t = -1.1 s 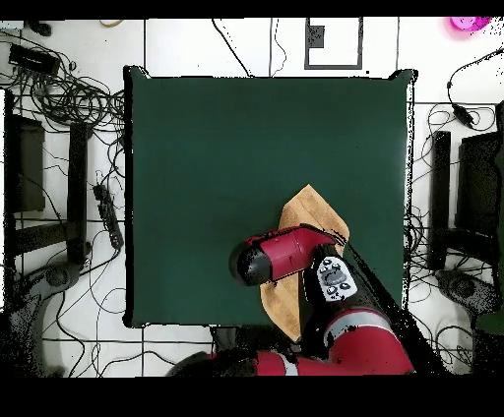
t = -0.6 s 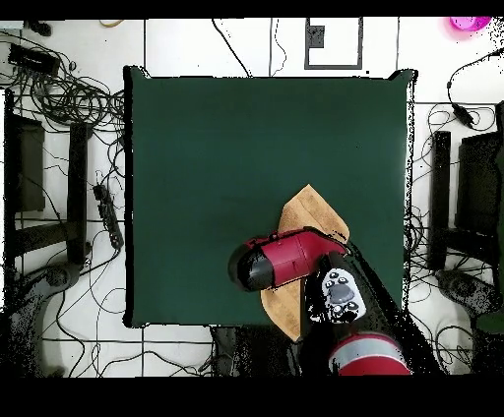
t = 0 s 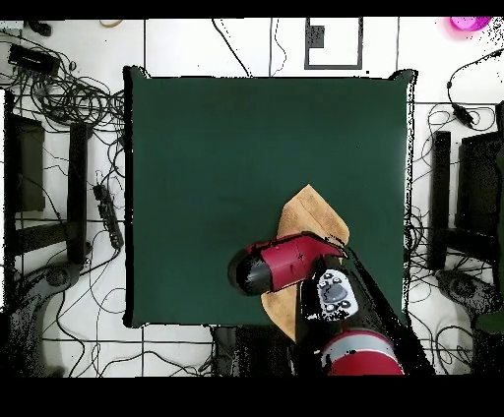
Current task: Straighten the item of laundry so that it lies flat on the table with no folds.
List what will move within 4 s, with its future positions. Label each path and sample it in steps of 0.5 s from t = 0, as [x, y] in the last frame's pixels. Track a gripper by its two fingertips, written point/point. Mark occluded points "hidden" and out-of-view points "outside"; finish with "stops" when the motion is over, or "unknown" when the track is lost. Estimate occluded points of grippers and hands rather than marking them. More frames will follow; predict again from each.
tan towel: [303, 262] [303, 262] [303, 262] [303, 262] [303, 262] [303, 262] [298, 258] [284, 243] [275, 234]
gripper: [272, 251]/[272, 251] [266, 261]/[266, 261] [267, 261]/[267, 261] [267, 260]/[267, 260] [267, 259]/[267, 259] [266, 258]/[266, 258] [261, 254]/[261, 254] [229, 221]/[229, 221] [210, 201]/[210, 201]

